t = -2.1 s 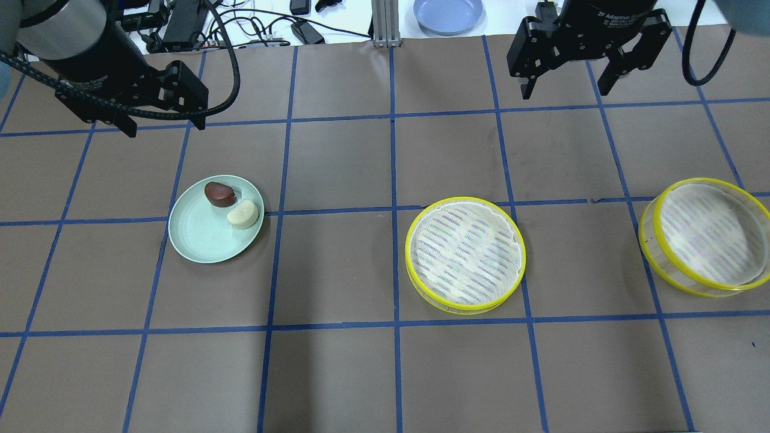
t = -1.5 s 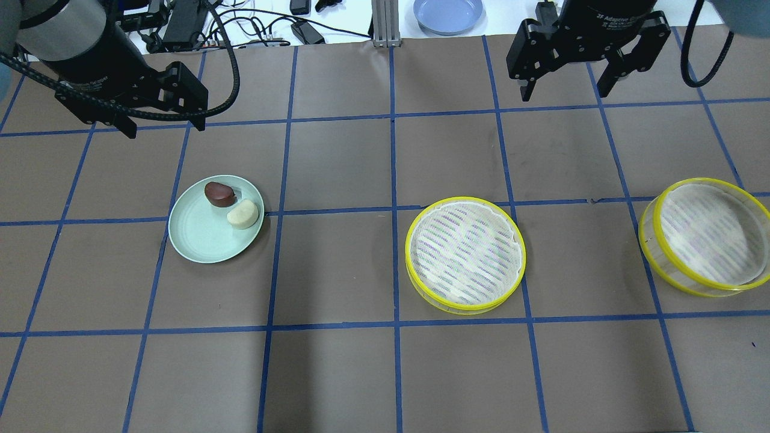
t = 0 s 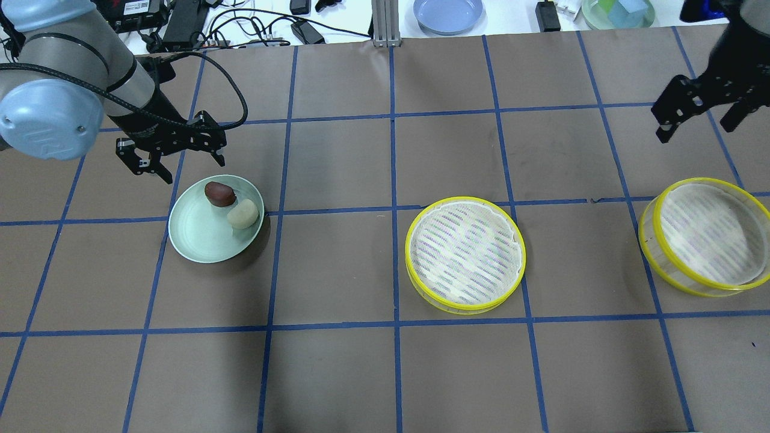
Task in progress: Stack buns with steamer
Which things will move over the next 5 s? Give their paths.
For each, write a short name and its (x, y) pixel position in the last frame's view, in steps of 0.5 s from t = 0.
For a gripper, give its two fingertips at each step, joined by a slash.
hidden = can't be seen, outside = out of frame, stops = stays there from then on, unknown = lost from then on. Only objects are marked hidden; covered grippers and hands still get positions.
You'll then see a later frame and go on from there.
white bun: (243, 214) (243, 214) (243, 214) (243, 214) (242, 214) (238, 209) (237, 185) (309, 172) (384, 196) (418, 233) (431, 237)
yellow-rimmed steamer basket: (706, 237) (706, 237) (706, 237) (706, 237) (705, 236) (703, 232) (703, 226) (670, 221) (619, 222) (588, 227) (575, 228)
robot's left gripper: (173, 180)/(221, 164) (202, 205)/(244, 184) (215, 219)/(254, 199) (219, 222)/(257, 203) (227, 224)/(254, 211) (232, 212)/(238, 209) (232, 184)/(238, 181) (303, 174)/(308, 171) (380, 197)/(385, 194) (414, 236)/(418, 233) (424, 245)/(430, 242)
robot's right gripper: (660, 138)/(721, 129) (717, 161)/(761, 148) (740, 185)/outside (738, 208)/(764, 196) (739, 212)/(750, 207) (745, 209)/(749, 207) (751, 201)/(754, 199) (718, 200)/(721, 199) (672, 203)/(676, 202) (640, 211)/(644, 210) (620, 212)/(624, 211)

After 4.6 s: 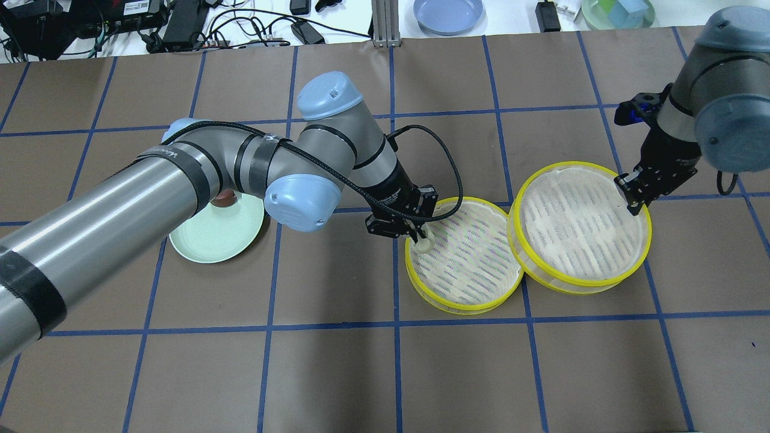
white bun: (422, 238) (434, 236) (448, 229) (460, 217) hidden hidden hidden hidden hidden hidden hidden
yellow-rimmed steamer basket: (580, 227) (573, 228) (564, 229) (549, 230) (515, 232) (475, 232) (467, 236) (474, 240) (472, 241) stops
robot's left gripper: (418, 240)/(423, 238) (421, 247)/(434, 240) (406, 248)/(448, 227) (395, 236)/(438, 215) (309, 171)/(354, 155) (207, 145)/(257, 136) (186, 152)/(234, 150) (192, 163)/(233, 169) (201, 169)/(236, 178) (209, 178)/(240, 187) (202, 186)/(232, 194)
robot's right gripper: (631, 212)/(635, 211) (620, 212)/(624, 210) (615, 212)/(619, 211) (603, 212)/(607, 211) (565, 215)/(569, 214) (523, 220)/(527, 219) (515, 221)/(519, 220) (526, 222)/(530, 220) (522, 224)/(526, 223) (518, 225)/(522, 224) (513, 221)/(528, 218)

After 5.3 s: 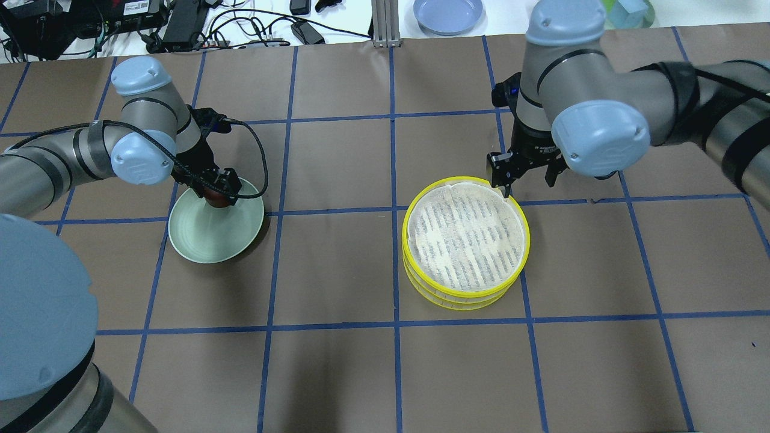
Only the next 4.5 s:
brown bun: (220, 194) (217, 186) (222, 161) (303, 157) (378, 179) (422, 207) (438, 238) stops
robot's left gripper: (204, 195)/(234, 202) (214, 192)/(222, 194) (222, 166)/(230, 166) (305, 159)/(311, 156) (385, 185)/(390, 181) (424, 214)/(431, 209) (417, 230)/(443, 210) (357, 192)/(403, 167) (257, 154)/(308, 145) (172, 130)/(227, 129)
robot's right gripper: (507, 193)/(545, 184) (520, 135)/(584, 124) (520, 109)/(588, 103) stops

